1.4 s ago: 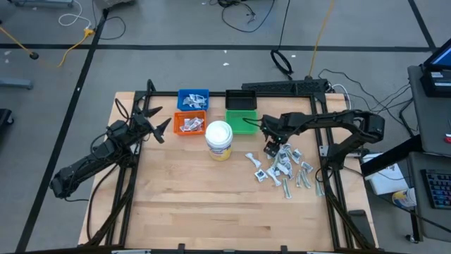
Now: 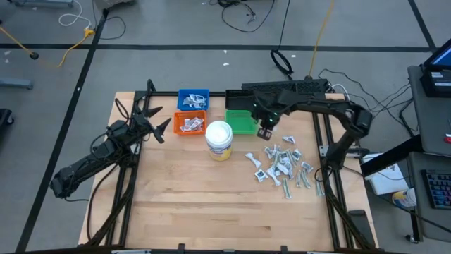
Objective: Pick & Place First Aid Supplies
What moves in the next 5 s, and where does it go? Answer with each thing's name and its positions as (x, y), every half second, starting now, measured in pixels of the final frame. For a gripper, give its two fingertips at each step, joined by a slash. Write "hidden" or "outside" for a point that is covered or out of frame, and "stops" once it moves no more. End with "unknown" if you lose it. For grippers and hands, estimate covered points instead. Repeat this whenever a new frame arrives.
slim pale green packet: (271, 128) (260, 126) (249, 124) (240, 122) stops
robot's right gripper: (262, 125)/(262, 125) (243, 117)/(243, 117) (239, 120)/(239, 119) (244, 116)/(249, 109) (257, 121)/(266, 118) (273, 160)/(282, 159) (281, 184)/(290, 183) (280, 189)/(289, 188) (283, 190)/(284, 189) (286, 190)/(286, 190) (286, 168)/(286, 168)

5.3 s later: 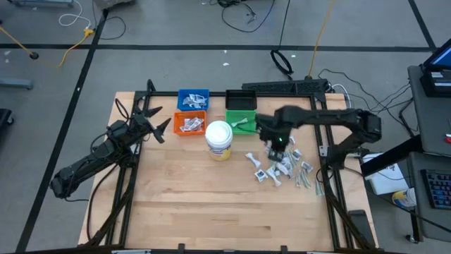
slim pale green packet: (278, 150) (266, 142) (254, 133) (245, 126) stops
robot's right gripper: (277, 149)/(277, 149) (250, 121)/(250, 121) (241, 117)/(241, 115) (241, 115)/(244, 108) (258, 125)/(264, 123) (263, 157)/(271, 156) (272, 186)/(280, 185) (298, 192)/(307, 189) (309, 191)/(317, 189) (312, 188)/(318, 186) (311, 189)/(312, 189)

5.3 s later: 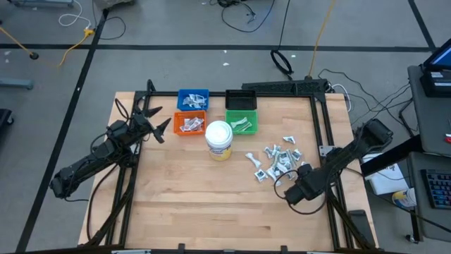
slim pale green packet: hidden (311, 183) (288, 148) (265, 123) (246, 120) (243, 121) stops
robot's right gripper: (313, 188)/(313, 188) (306, 183)/(306, 183) (285, 142)/(285, 142) (267, 117)/(267, 117) (244, 113)/(244, 113) (241, 116)/(242, 114) (245, 110)/(254, 103) (259, 129)/(269, 125) (278, 159)/(289, 155) (290, 173)/(302, 170) (299, 177)/(309, 174)

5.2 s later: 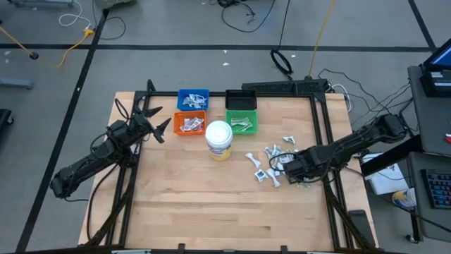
slim pale green packet: (305, 179) (305, 179) (301, 172) (294, 161) (283, 146) hidden hidden (242, 119) stops
robot's right gripper: (300, 177)/(307, 175) (299, 179)/(304, 177) (304, 176)/(304, 176) (298, 156)/(298, 156) (275, 130)/(275, 130) (249, 114)/(249, 114) (243, 113)/(244, 111) (245, 122)/(249, 117) (268, 144)/(274, 140) (282, 166)/(291, 163) (292, 179)/(299, 176)

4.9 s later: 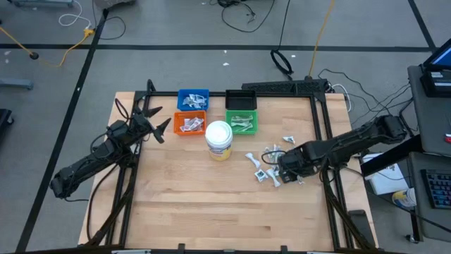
slim pale green packet: (298, 176) hidden hidden hidden (273, 140) (269, 135) hidden hidden (241, 126) stops
robot's right gripper: (291, 177)/(298, 174) (295, 183)/(299, 181) (296, 176)/(296, 176) (291, 161)/(291, 161) (277, 142)/(277, 142) (255, 123)/(255, 123) (243, 116)/(243, 116) (242, 119)/(244, 113) (256, 116)/(261, 112) (269, 134)/(276, 132) (282, 148)/(288, 146)

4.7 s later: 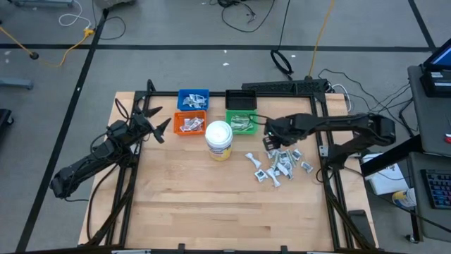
slim pale green packet: (292, 158) (292, 158) (292, 158) (292, 158) (279, 145) (263, 129) (250, 122) (244, 123) stops
robot's right gripper: (275, 141)/(281, 140) (285, 150)/(291, 148) (284, 151)/(290, 149) (286, 151)/(287, 151) (285, 144)/(285, 144) (259, 125)/(260, 125) (239, 116)/(239, 116) (236, 116)/(237, 114) (237, 118)/(242, 113) (251, 137)/(257, 133) (261, 166)/(268, 163)

